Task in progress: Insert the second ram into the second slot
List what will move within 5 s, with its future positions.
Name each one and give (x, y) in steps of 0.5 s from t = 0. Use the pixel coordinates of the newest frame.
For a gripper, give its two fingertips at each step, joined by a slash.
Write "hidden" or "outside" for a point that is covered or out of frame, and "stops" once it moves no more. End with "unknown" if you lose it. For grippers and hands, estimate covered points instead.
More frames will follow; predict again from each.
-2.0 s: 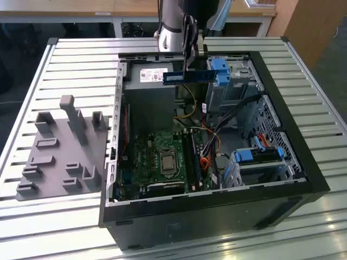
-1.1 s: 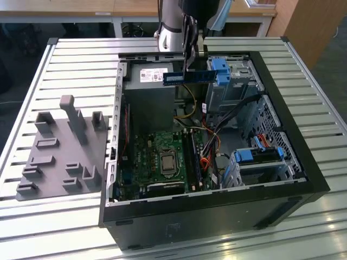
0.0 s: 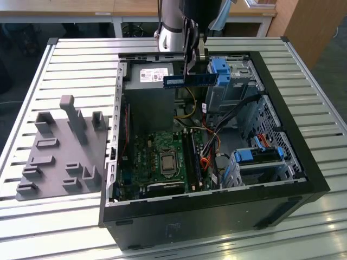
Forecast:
blue RAM stick: (191, 81) (191, 82) (192, 84) (192, 86) stops
black robot gripper: (190, 81)/(190, 79) (191, 82)/(190, 80) (191, 84)/(191, 82) (191, 86)/(191, 84) stops

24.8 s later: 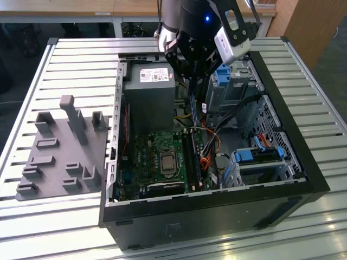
blue RAM stick: (192, 99) (192, 100) (192, 101) (192, 102) (192, 104) (192, 106) (192, 108) (192, 111) (192, 114) (192, 116) (192, 117)
black robot gripper: (190, 95)/(193, 95) (190, 96)/(193, 96) (190, 97)/(193, 97) (190, 98)/(193, 98) (190, 100)/(193, 100) (190, 102)/(193, 102) (190, 105)/(194, 105) (190, 107)/(194, 107) (190, 110)/(194, 110) (190, 112)/(194, 112) (190, 113)/(194, 113)

